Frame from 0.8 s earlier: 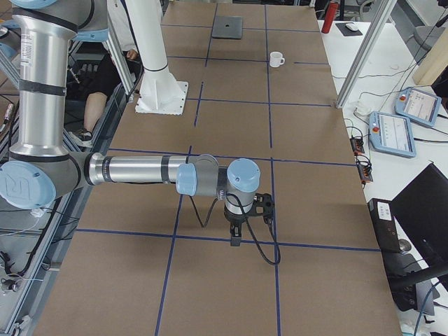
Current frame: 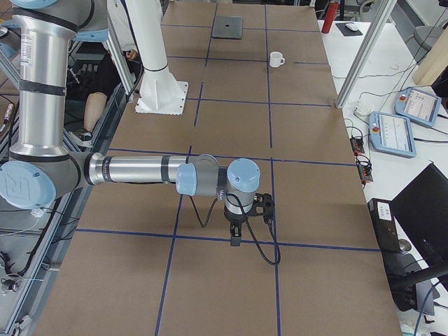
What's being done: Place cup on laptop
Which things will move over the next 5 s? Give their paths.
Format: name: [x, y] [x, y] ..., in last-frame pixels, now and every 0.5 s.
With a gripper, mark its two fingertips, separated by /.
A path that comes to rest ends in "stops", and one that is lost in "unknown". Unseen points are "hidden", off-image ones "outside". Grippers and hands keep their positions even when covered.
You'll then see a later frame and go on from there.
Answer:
white mug: [276, 60] [276, 60] [276, 60] [276, 59] [276, 59] [275, 59] [276, 55] [278, 39] [264, 26] [248, 13] [240, 14]
right gripper: outside outside outside [279, 45]/[279, 42] [280, 51]/[280, 48] [281, 58]/[281, 55] [282, 60]/[282, 58] [284, 43]/[284, 41] [270, 30]/[270, 28] [254, 17]/[254, 15] [246, 18]/[246, 16]

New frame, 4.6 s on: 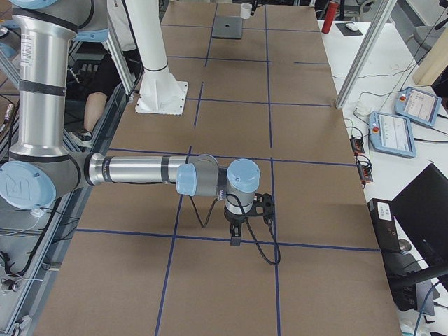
white mug: [246, 11] [240, 14] [233, 17] [228, 20] stops
right gripper: [252, 15]/[252, 13] [245, 18]/[245, 16] [239, 20]/[239, 18] [234, 23]/[234, 21] [234, 24]/[234, 22] [234, 26]/[234, 23] outside outside outside outside outside

